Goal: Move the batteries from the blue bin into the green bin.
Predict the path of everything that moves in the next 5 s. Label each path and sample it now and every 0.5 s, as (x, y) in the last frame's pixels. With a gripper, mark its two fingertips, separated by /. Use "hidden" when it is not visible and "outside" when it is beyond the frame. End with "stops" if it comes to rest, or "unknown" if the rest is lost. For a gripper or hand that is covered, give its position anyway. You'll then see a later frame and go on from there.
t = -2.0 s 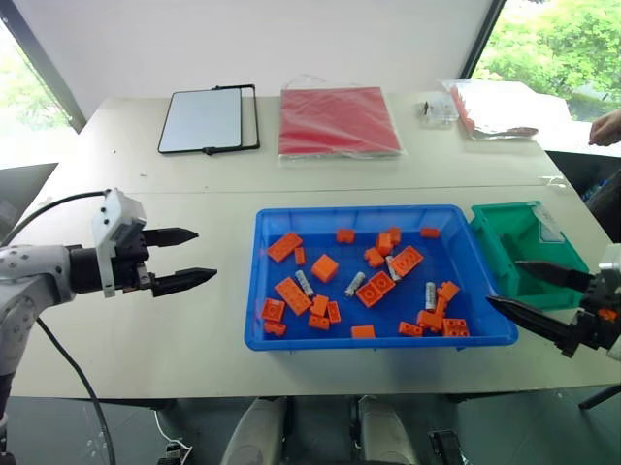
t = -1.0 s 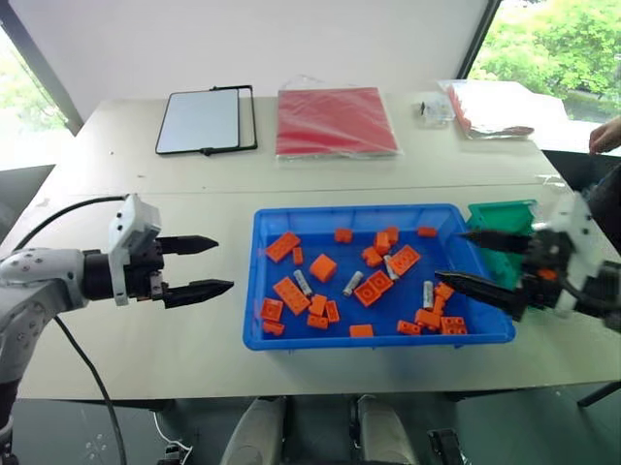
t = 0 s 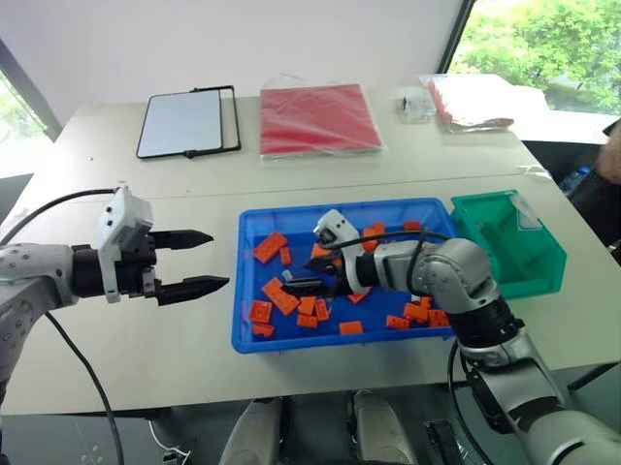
gray battery: (292, 283) (293, 283) (292, 280) (397, 184) (502, 254) hidden hidden hidden hidden hidden hidden
gray battery: hidden hidden hidden (347, 282) (342, 280) (342, 280) (342, 281) (344, 281) (342, 280) (334, 274) (336, 275)
left gripper: (213, 238)/(230, 279) (214, 232)/(231, 274) (215, 229)/(233, 270) (228, 236)/(244, 277) (237, 222)/(252, 261) (234, 223)/(251, 262) (231, 224)/(250, 263) (226, 220)/(247, 259) (225, 210)/(246, 250) stops
right gripper: (280, 288)/(303, 266) (274, 294)/(296, 269) (289, 282)/(296, 275) (393, 186)/(399, 180) (508, 227)/(520, 219) (441, 237)/(465, 216) (372, 262)/(380, 233) (348, 275)/(344, 242) (351, 281)/(343, 248) (359, 286)/(345, 254) (346, 280)/(336, 248)

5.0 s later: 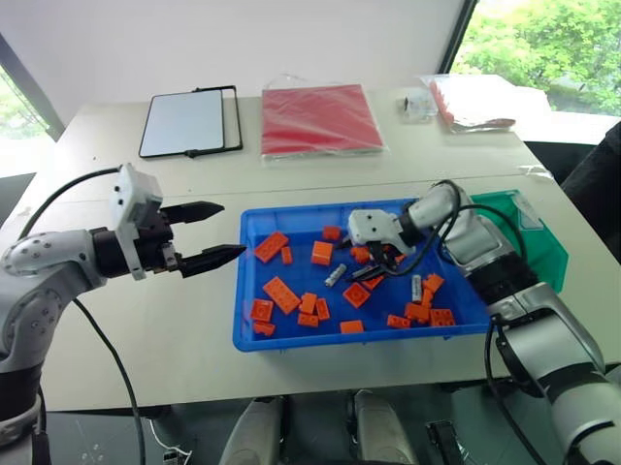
gray battery: (336, 275) (330, 279) (401, 182) (506, 258) (514, 272) (512, 271) (509, 270) (509, 269) hidden hidden hidden
long orange toy brick: (391, 255) hidden (395, 256) (395, 256) (395, 255) (393, 255) (390, 254) (387, 250) (342, 255) (305, 262) (276, 268)
left gripper: (225, 207)/(247, 247) (224, 206)/(246, 246) (234, 212)/(254, 251) (246, 207)/(264, 245) (244, 208)/(262, 247) (239, 209)/(259, 249) (237, 209)/(258, 250) (238, 204)/(260, 244) (245, 204)/(264, 244) (249, 202)/(268, 242) (253, 201)/(272, 240)
right gripper: (346, 280)/(336, 248) (337, 281)/(335, 271) (406, 195)/(408, 185) (506, 238)/(530, 223) (467, 248)/(477, 225) (427, 263)/(417, 230) (399, 271)/(381, 234) (387, 263)/(382, 237) (372, 260)/(376, 235) (371, 255)/(384, 232) (369, 255)/(389, 232)

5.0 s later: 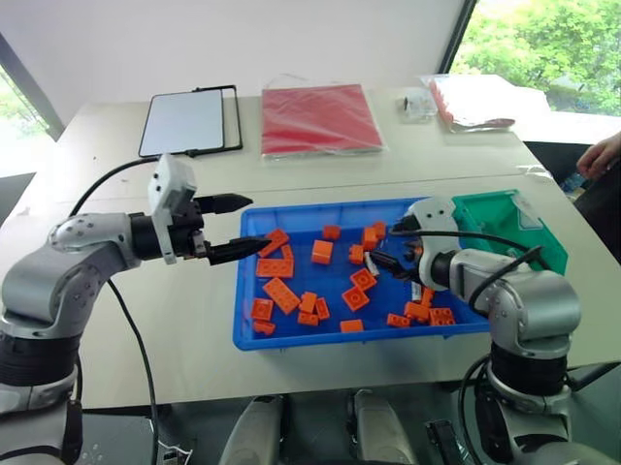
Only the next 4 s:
gray battery: (517, 259) (517, 260) (518, 261) (520, 262) (521, 262) (523, 262) (524, 264) hidden (528, 268)
gray battery: (372, 264) (372, 264) (376, 264) (491, 205) hidden hidden hidden hidden hidden
gray battery: (416, 288) (416, 288) (416, 288) (418, 289) (419, 289) (420, 289) (421, 281) (420, 260) (452, 223)
right gripper: (369, 255)/(389, 232) (348, 266)/(365, 241) (372, 264)/(377, 254) (484, 211)/(481, 197) (449, 241)/(459, 230) (413, 271)/(436, 264) (400, 279)/(425, 273) (406, 260)/(424, 254) (446, 224)/(456, 219)

